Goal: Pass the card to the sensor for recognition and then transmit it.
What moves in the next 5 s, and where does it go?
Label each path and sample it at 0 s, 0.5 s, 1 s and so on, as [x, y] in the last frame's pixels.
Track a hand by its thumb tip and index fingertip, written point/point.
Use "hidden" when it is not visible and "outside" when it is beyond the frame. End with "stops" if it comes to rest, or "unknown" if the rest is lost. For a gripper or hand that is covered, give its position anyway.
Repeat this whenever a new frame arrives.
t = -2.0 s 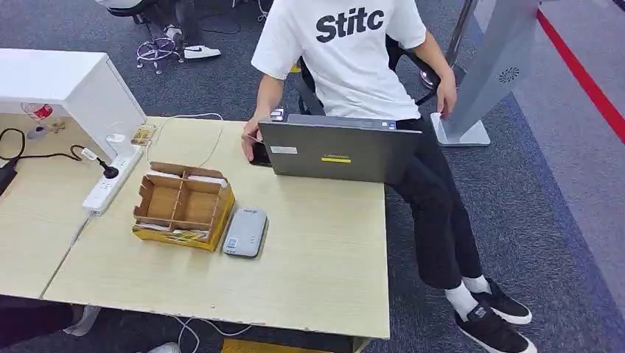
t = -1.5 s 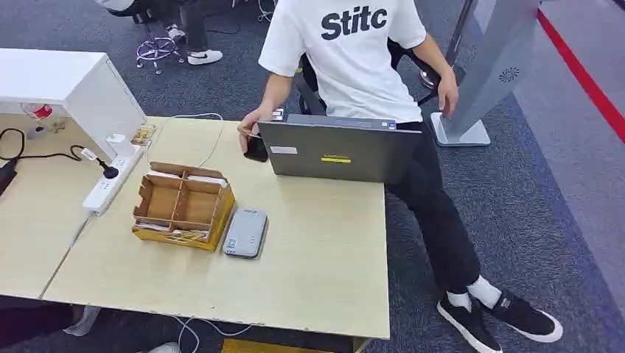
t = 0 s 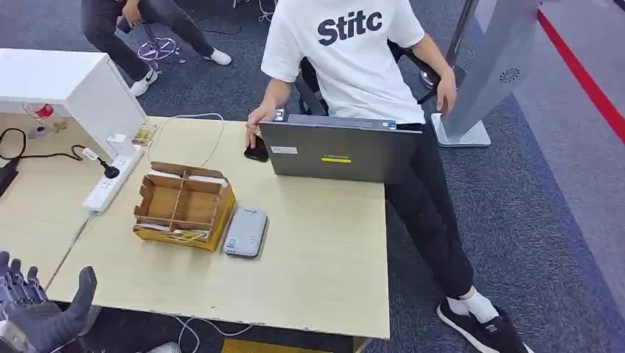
yellow printed card: [254, 131] [222, 141] [190, 152] [158, 163] [169, 161] [188, 162] hidden hidden hidden [204, 167] [189, 147]
five-fingered robot hand: [88, 269]/[33, 268] [111, 236]/[66, 216] [133, 203]/[100, 163] [156, 171]/[133, 110] [166, 163]/[151, 132] [184, 159]/[178, 152] [237, 196]/[238, 189] [247, 213]/[249, 205] [236, 207]/[238, 200] [205, 170]/[204, 162] [180, 157]/[173, 147]
human hand on the left: [258, 128]/[248, 129] [227, 137]/[217, 138] [197, 145]/[186, 147] [166, 154]/[155, 156] [171, 153]/[158, 152] [183, 152]/[172, 151] [238, 131]/[226, 133] [269, 123]/[248, 131] [276, 121]/[248, 129] [242, 117]/[218, 131] [181, 118]/[170, 142]
human hand on the right: [439, 107]/[443, 116] [438, 108]/[443, 116] [437, 108]/[442, 116] [436, 108]/[441, 116] [436, 108]/[441, 117] [436, 107]/[441, 116] [429, 96]/[435, 101] [425, 86]/[434, 94] [426, 84]/[436, 94] [429, 88]/[439, 97] [431, 88]/[437, 96]

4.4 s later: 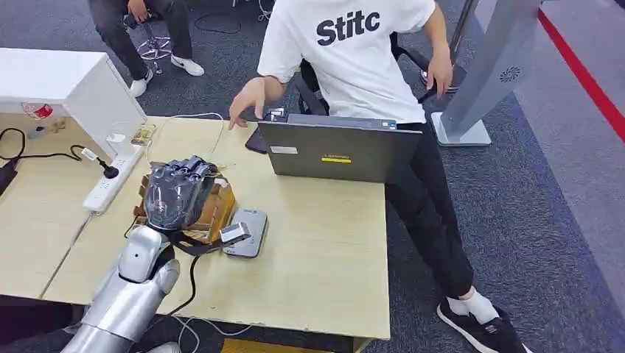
yellow printed card: [209, 173] [186, 146] [203, 149] [221, 151] [239, 154] stops
five-fingered robot hand: [212, 175]/[212, 167] [178, 150]/[170, 143] [190, 185]/[187, 162] [202, 219]/[204, 181] [214, 254]/[221, 200] [194, 278]/[203, 222] [176, 258]/[182, 206] [173, 247]/[177, 210] [173, 239]/[175, 222] [173, 240]/[174, 220] [176, 246]/[177, 205]
human hand on the left: [259, 117]/[231, 129] [177, 117]/[166, 141] [200, 123]/[188, 143] [224, 129]/[210, 144] [247, 135]/[232, 145] [269, 120]/[248, 133] [271, 115]/[250, 132] [264, 118]/[248, 134] [258, 123]/[246, 137] [261, 115]/[252, 126] [272, 110]/[273, 124]
human hand on the right: [429, 88]/[439, 97] [431, 87]/[437, 95] [431, 95]/[437, 103] [431, 102]/[437, 111] [432, 110]/[436, 119] [432, 110]/[437, 119] [433, 110]/[437, 119] [433, 110]/[437, 119] [433, 110]/[437, 119] [422, 108]/[430, 121] [387, 113]/[408, 125]

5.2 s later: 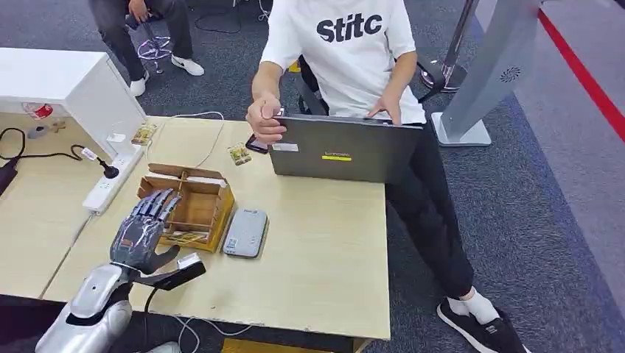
yellow printed card: [186, 237] [186, 237] [186, 239] [180, 219] [169, 185] [158, 151] [155, 145] [228, 153] [225, 154] [227, 153] [230, 152]
yellow cardboard box with dividers: [184, 209] [184, 209] [183, 211] [182, 213] stops
five-fingered robot hand: [178, 248]/[180, 197] [185, 252]/[187, 205] [186, 244]/[189, 220] [178, 215]/[180, 205] [167, 177]/[168, 167] [156, 140]/[156, 129] [154, 133]/[153, 119] [167, 152]/[156, 98] [148, 192]/[26, 142] outside outside
human hand on the left: [276, 111]/[285, 129] [258, 110]/[254, 134] [266, 110]/[247, 132] [251, 112]/[231, 129] [208, 115]/[197, 129] [165, 117]/[164, 128] [151, 114]/[156, 129] [228, 148]/[220, 153] [255, 139]/[248, 159] [243, 127]/[243, 146] [231, 115]/[238, 133]
human hand on the right: [368, 116]/[396, 126] [379, 114]/[400, 125] [396, 121]/[411, 139] [404, 127]/[418, 149] [404, 127]/[419, 150] [404, 127]/[420, 150] [404, 127]/[419, 150] [404, 127]/[417, 149] [400, 127]/[413, 147] [384, 71]/[388, 80] [368, 15]/[362, 13]

